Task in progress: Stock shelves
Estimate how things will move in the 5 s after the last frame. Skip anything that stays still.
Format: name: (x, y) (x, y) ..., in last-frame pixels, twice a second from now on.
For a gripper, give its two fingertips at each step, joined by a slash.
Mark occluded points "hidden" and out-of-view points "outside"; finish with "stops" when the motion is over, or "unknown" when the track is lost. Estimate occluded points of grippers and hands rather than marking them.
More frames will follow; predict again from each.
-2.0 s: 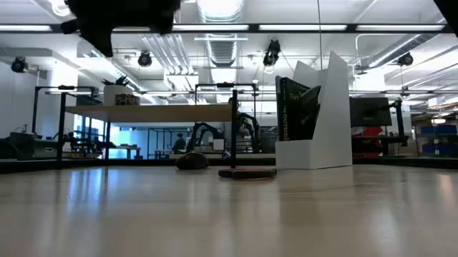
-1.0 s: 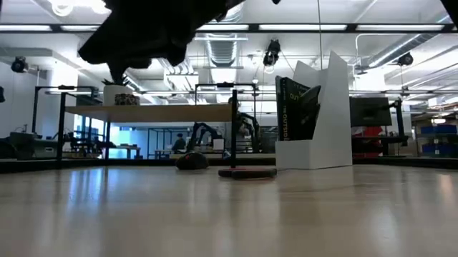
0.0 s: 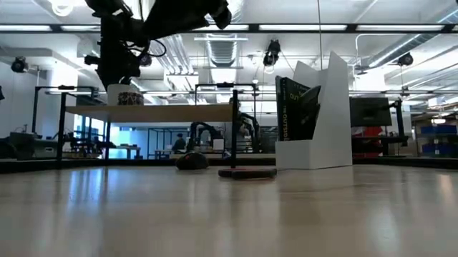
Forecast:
patterned ceramic cup: (131, 100) (141, 98) (151, 96) (153, 95) (153, 95) (153, 95) (153, 95) (152, 94) (134, 77) (116, 60) (99, 55)
succulent in white pot: (122, 92) (132, 91) (141, 89) (145, 88) (145, 88) (145, 88) (145, 88) hidden hidden (145, 88) (145, 88)
wooden shelf with black legs: (148, 124) (157, 124) (167, 123) (171, 122) stops
left gripper: (110, 95)/(118, 94) (118, 97)/(126, 96) (127, 100)/(134, 98) (130, 99)/(137, 97) (130, 99)/(137, 97) (130, 99)/(137, 97) (130, 99)/(137, 97) (132, 100)/(139, 98) (132, 88)/(138, 87) (132, 77)/(138, 76) (129, 76)/(134, 75)
right gripper: (142, 31)/(152, 38) (144, 57)/(160, 61) (147, 82)/(169, 84) (150, 86)/(174, 90) (147, 86)/(170, 91) (147, 83)/(172, 91) (144, 79)/(170, 91) (135, 96)/(160, 99) (107, 80)/(143, 84) (80, 64)/(125, 69) (51, 58)/(112, 68)

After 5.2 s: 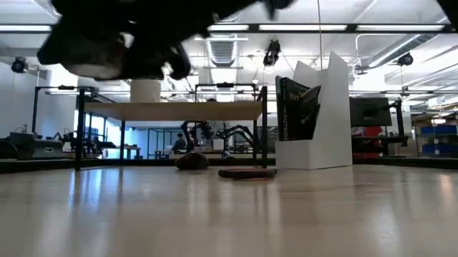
patterned ceramic cup: (93, 57) (226, 114) (193, 149) (193, 160) (193, 164) stops
succulent in white pot: (145, 88) (145, 88) (148, 88) (148, 88) (148, 88) (148, 88) (148, 88) (152, 87) (162, 87) stops
left gripper: (127, 78)/(131, 77) (127, 90)/(130, 89) (130, 94)/(133, 92) (130, 94)/(133, 92) (129, 93)/(133, 92) (129, 93)/(132, 92) (128, 93)/(132, 91) (137, 103)/(141, 100) (147, 102)/(151, 99) (147, 98)/(152, 95) (144, 90)/(148, 88)
right gripper: (39, 59)/(107, 71) (170, 137)/(223, 131) (155, 158)/(202, 157) (156, 167)/(203, 163) (146, 143)/(189, 139) (127, 99)/(164, 95) (109, 54)/(139, 51) (156, 74)/(175, 71) (161, 84)/(178, 92) (159, 83)/(184, 88) (155, 84)/(181, 89)

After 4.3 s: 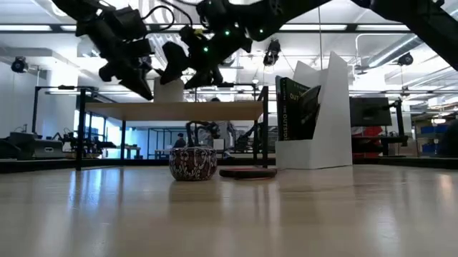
succulent in white pot: (169, 87) (167, 87) (165, 87) (162, 86) (149, 66) (189, 73) (229, 80) (235, 122) (232, 141) stops
left gripper: (149, 101)/(153, 99) (145, 93)/(150, 91) (142, 85)/(146, 83) (138, 77)/(142, 75) (129, 71)/(133, 70) (132, 72)/(135, 70) (135, 72)/(138, 70) (144, 75)/(148, 73) (150, 72)/(153, 69) (150, 91)/(154, 89) (161, 121)/(165, 118)
right gripper: (161, 83)/(185, 88) (157, 84)/(182, 89) (152, 85)/(179, 90) (148, 86)/(177, 91) (134, 61)/(170, 65) (171, 62)/(217, 75) (208, 63)/(263, 84) (212, 116)/(263, 122) (207, 137)/(258, 138) (210, 135)/(260, 138) (209, 143)/(258, 146)

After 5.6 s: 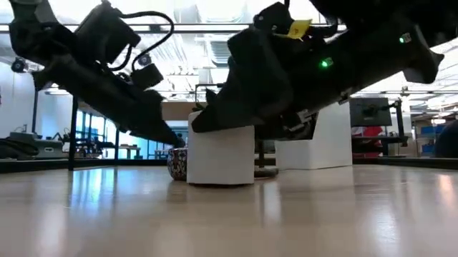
patterned ceramic cup: (190, 164) hidden hidden (190, 164) (190, 164) (190, 164) (190, 164) (190, 164) (176, 165) (156, 167) (152, 168)
succulent in white pot: (221, 139) (214, 140) (207, 140) (218, 141) (219, 141) (219, 141) (219, 141) (219, 141) (222, 141) stops
flat black and red tool: (250, 173) (250, 173) (250, 173) (250, 173) (250, 173) (250, 173) (250, 173) (250, 173) (250, 173) (258, 174) (260, 174)
left gripper: (180, 147)/(185, 143) (180, 154)/(185, 150) (180, 160)/(186, 156) (187, 160)/(192, 156) (186, 160)/(194, 156) (185, 161)/(195, 157) (184, 161)/(197, 157) (183, 161)/(198, 157) (192, 159)/(209, 154) (196, 160)/(215, 156) (196, 161)/(214, 157)
right gripper: (192, 127)/(243, 136) (185, 112)/(235, 120) (178, 98)/(226, 105) (199, 121)/(242, 113) (197, 114)/(240, 109) (197, 106)/(240, 103) (201, 63)/(237, 75) (225, 18)/(248, 42) (267, 7)/(279, 30) (285, 30)/(294, 45) (292, 57)/(311, 59)

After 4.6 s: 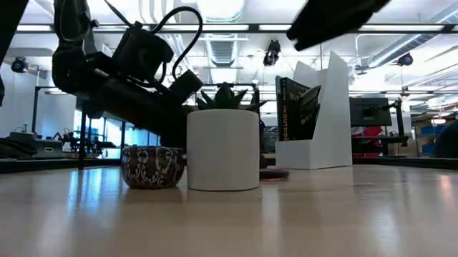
white file holder: (316, 118) (316, 118) (316, 118) (316, 118) (316, 118) (316, 118) (316, 118) (324, 115) stops
black calculator: (308, 123) (308, 123) (308, 123) (308, 123) (308, 123) (308, 123) (308, 123) (308, 121) (331, 105) (359, 85) (388, 66)
left gripper: (196, 161)/(216, 156) (196, 161)/(213, 157) (191, 158)/(205, 154) (183, 151)/(194, 147) (175, 144)/(184, 140) (166, 144)/(173, 140) (164, 146)/(170, 142) (165, 145)/(171, 141) (167, 144)/(173, 140) (169, 142)/(174, 139) (170, 141)/(175, 137)
right gripper: (288, 36)/(296, 49) (294, 62)/(315, 61) (297, 82)/(317, 78) (296, 78)/(312, 81) (295, 73)/(307, 84) (292, 79)/(304, 97) (292, 94)/(302, 113) (293, 106)/(301, 116) (310, 84)/(318, 91) (330, 53)/(339, 59) (351, 23)/(361, 28)

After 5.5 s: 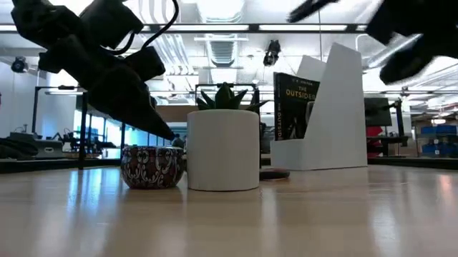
white file holder: (323, 114) (323, 114) (323, 114) (323, 114) (323, 114) (331, 114) (331, 114) (332, 114) (332, 114) (335, 115) (339, 116)
black book, The Outsiders: (300, 119) (300, 119) (300, 119) (300, 119) (300, 119) (314, 118) (314, 118) (316, 118) (316, 118) (321, 118) (326, 119)
left gripper: (170, 141)/(175, 137) (168, 143)/(173, 140) (169, 143)/(174, 139) (169, 143)/(174, 139) (167, 144)/(172, 141) (165, 146)/(171, 142) (165, 146)/(171, 142) (165, 146)/(171, 142) (168, 144)/(173, 140) (166, 146)/(171, 142) (163, 148)/(170, 144)
right gripper: (429, 46)/(440, 51) outside outside (323, 66)/(332, 70) (308, 93)/(313, 98) (334, 84)/(339, 87) (315, 85)/(322, 89) (317, 93)/(335, 105) (313, 97)/(329, 114) (319, 109)/(333, 124) (328, 119)/(346, 121)

